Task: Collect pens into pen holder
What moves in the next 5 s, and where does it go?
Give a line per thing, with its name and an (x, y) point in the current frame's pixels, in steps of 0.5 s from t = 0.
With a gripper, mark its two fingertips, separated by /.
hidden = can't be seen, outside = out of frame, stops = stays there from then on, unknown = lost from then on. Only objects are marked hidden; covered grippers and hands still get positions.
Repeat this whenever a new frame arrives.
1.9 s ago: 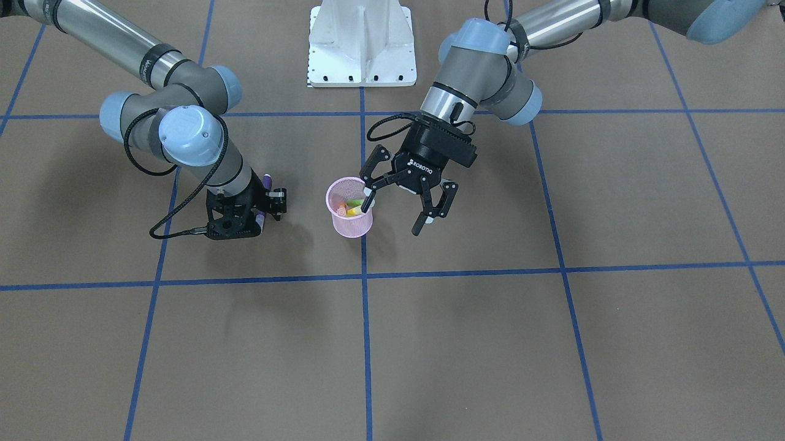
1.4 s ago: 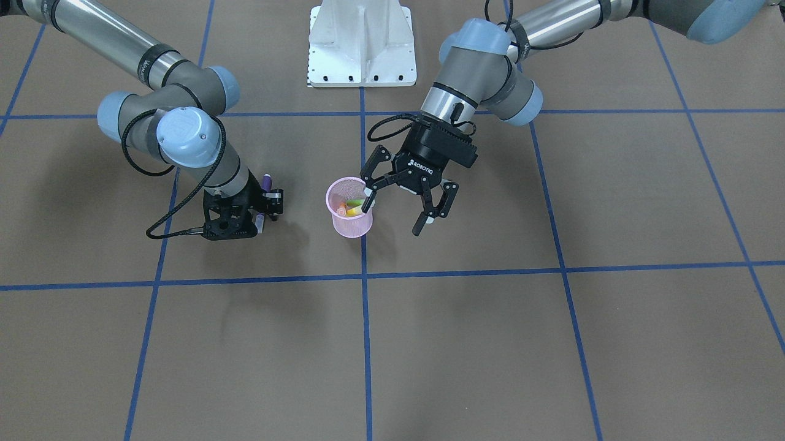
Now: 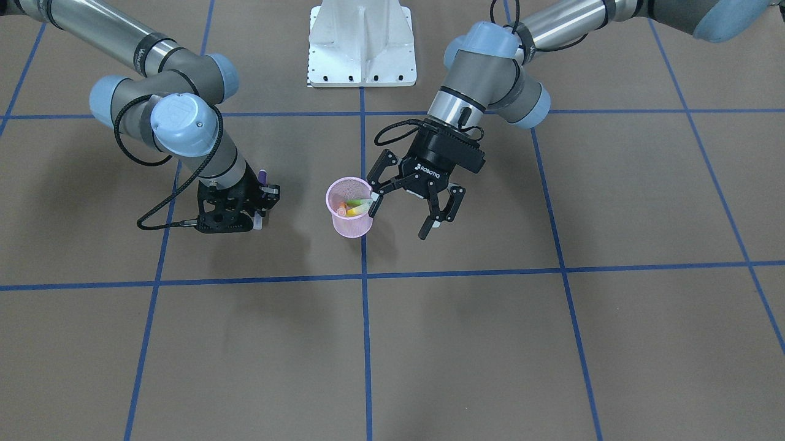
purple pen: (260, 200) (258, 198) (261, 196) (273, 193) (295, 193) (322, 195) (347, 196) (348, 203) (349, 209) (350, 216) (350, 216)
robot's left gripper: (418, 238)/(372, 217) (472, 257)/(427, 238) (577, 268)/(533, 253) (640, 261)/(596, 249) (646, 260)/(603, 249) (650, 260)/(607, 250) (652, 262)/(609, 253) (653, 263)/(611, 254) (654, 264)/(612, 255) (673, 267)/(630, 259) (756, 259)/(701, 250)
robot's right gripper: (264, 213)/(256, 214) (261, 213)/(254, 214) (261, 208)/(253, 209) (275, 209)/(265, 211) (322, 193)/(312, 196) (345, 198)/(336, 202) (356, 201)/(348, 204) (360, 196)/(351, 199) (368, 192)/(350, 199) (371, 172)/(322, 191) (270, 195)/(213, 209)

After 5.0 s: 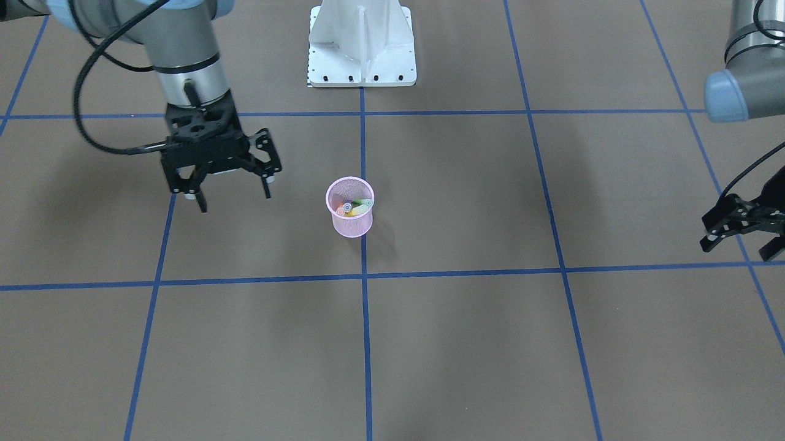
robot's left gripper: (760, 257)/(705, 248) outside/(776, 212) outside outside outside outside outside outside stops
robot's right gripper: (263, 197)/(205, 210) (110, 207)/(42, 219) (23, 223)/outside outside outside outside outside outside stops

